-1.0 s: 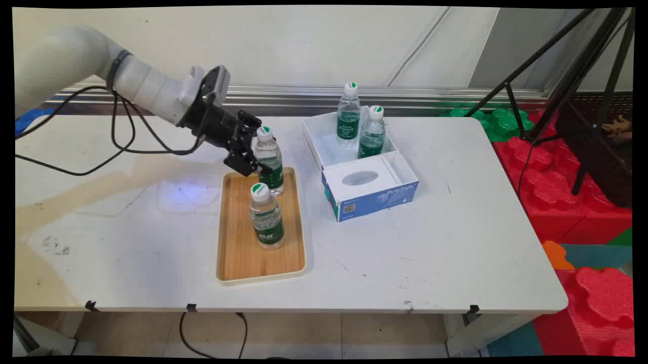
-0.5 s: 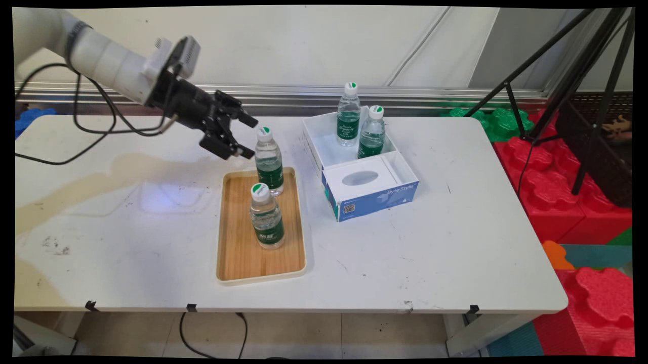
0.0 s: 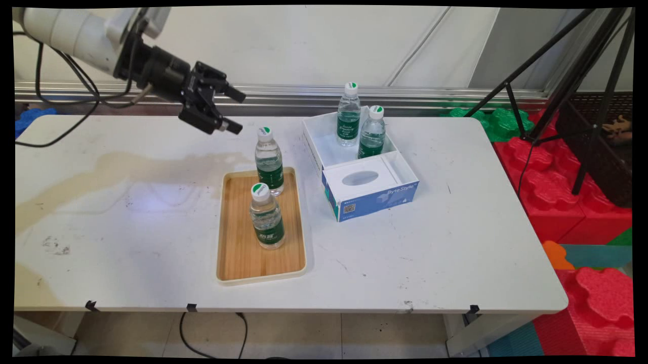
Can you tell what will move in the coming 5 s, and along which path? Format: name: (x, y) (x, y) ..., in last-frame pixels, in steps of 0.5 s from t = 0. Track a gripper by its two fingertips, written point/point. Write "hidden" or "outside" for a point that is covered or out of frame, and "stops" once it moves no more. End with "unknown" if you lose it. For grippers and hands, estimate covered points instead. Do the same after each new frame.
water bottle with green label: (372, 138) (372, 138) (372, 138) (372, 138) (372, 138) (372, 138) (372, 137) (372, 136) (371, 131) (366, 121) (357, 107)
black two-finger gripper: (240, 129)/(244, 98) (272, 117)/(273, 87) (302, 115)/(301, 86) (331, 128)/(328, 102) (352, 139)/(348, 113) (364, 144)/(359, 120) (374, 147)/(369, 123) (381, 148)/(376, 126) (380, 142)/(375, 124) (374, 130)/(370, 112) (364, 116)/(361, 98)

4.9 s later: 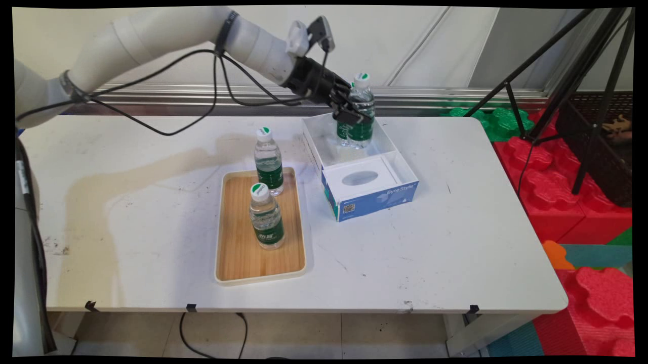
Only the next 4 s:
water bottle with green label: (360, 111) (346, 94) (321, 79) (286, 76) (246, 96) (221, 127) (224, 150) (232, 165) (239, 169)
black two-finger gripper: (369, 120)/(364, 102) (353, 103)/(350, 85) (329, 87)/(328, 69) (293, 86)/(293, 67) (253, 107)/(254, 87) (228, 138)/(230, 118) (230, 159)/(233, 140) (237, 173)/(240, 155) (245, 178)/(247, 160)

